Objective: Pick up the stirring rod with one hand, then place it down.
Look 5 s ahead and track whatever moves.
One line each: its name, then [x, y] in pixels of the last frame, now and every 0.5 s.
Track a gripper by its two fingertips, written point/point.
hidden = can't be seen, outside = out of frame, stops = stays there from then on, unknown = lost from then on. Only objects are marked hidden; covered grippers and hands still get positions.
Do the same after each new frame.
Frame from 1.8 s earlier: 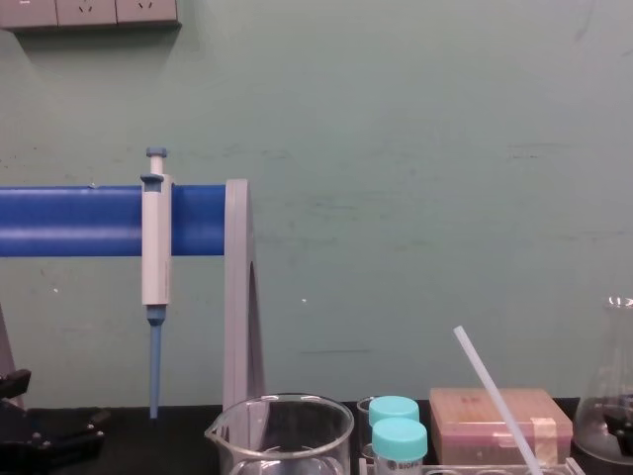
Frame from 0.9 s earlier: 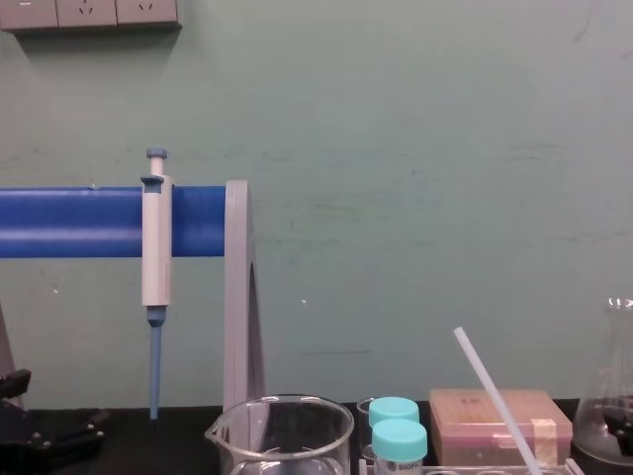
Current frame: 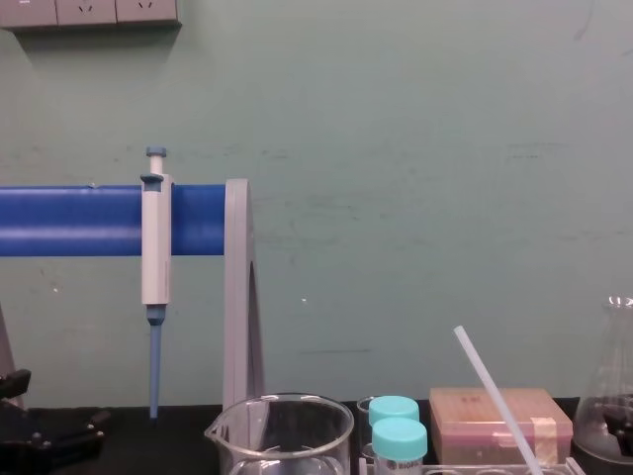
white plastic stirring rod: [525, 453] [525, 453] [525, 453] [525, 453] [525, 453] [525, 453] [525, 453] [526, 447] [529, 413] [532, 380] [537, 341]
right black gripper: [621, 442]/[606, 419] [589, 423]/[599, 398] [556, 404]/[592, 378] [510, 403]/[558, 376] [463, 413]/[514, 384] [459, 416]/[508, 388] [467, 410]/[499, 391] [482, 397]/[493, 389] [491, 360]/[502, 353] [500, 323]/[510, 317] [511, 281]/[521, 277]

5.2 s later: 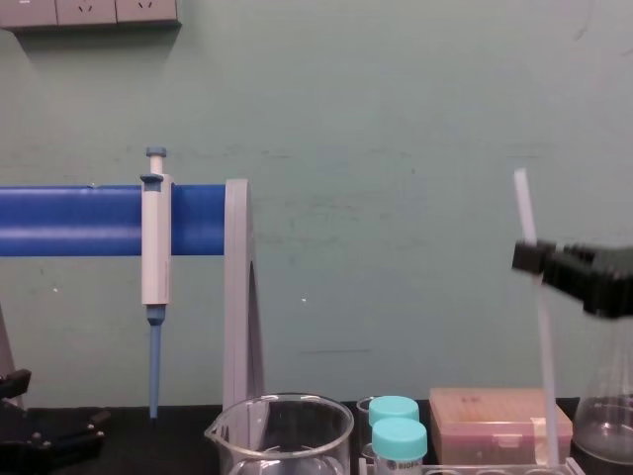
white plastic stirring rod: [543, 317] [548, 208] [548, 208] [548, 212] [546, 217] [543, 222] [542, 229] [541, 235] [544, 270] [551, 325] [551, 372]
right black gripper: [517, 256]/[527, 253] [530, 149]/[540, 146] [530, 148]/[540, 145] [529, 153]/[539, 150] [526, 158]/[536, 155] [523, 164]/[533, 161] [522, 170]/[532, 167] [521, 176]/[531, 173] [523, 211]/[533, 208] [528, 267]/[538, 263] [526, 314]/[536, 310]

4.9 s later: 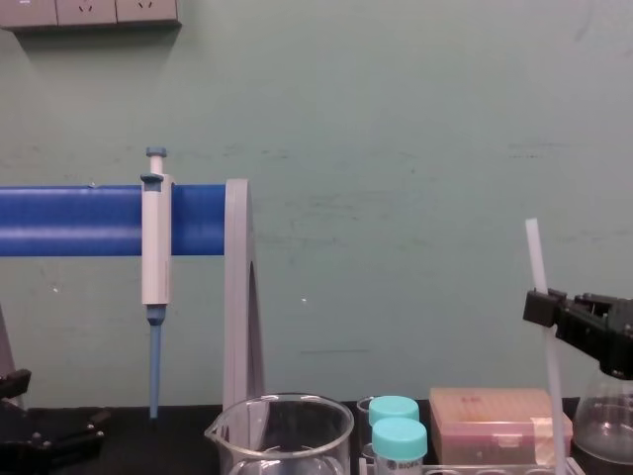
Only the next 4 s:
white plastic stirring rod: [553, 364] [545, 399] [540, 421] [537, 430] [530, 445] [526, 452] stops
right black gripper: [528, 307]/[538, 303] [520, 341]/[530, 337] [513, 364]/[522, 359] [509, 375]/[519, 371] [500, 381]/[517, 370] [489, 385]/[523, 363] [543, 395]/[559, 375] [603, 423]/[594, 410] [604, 454]/[595, 442]

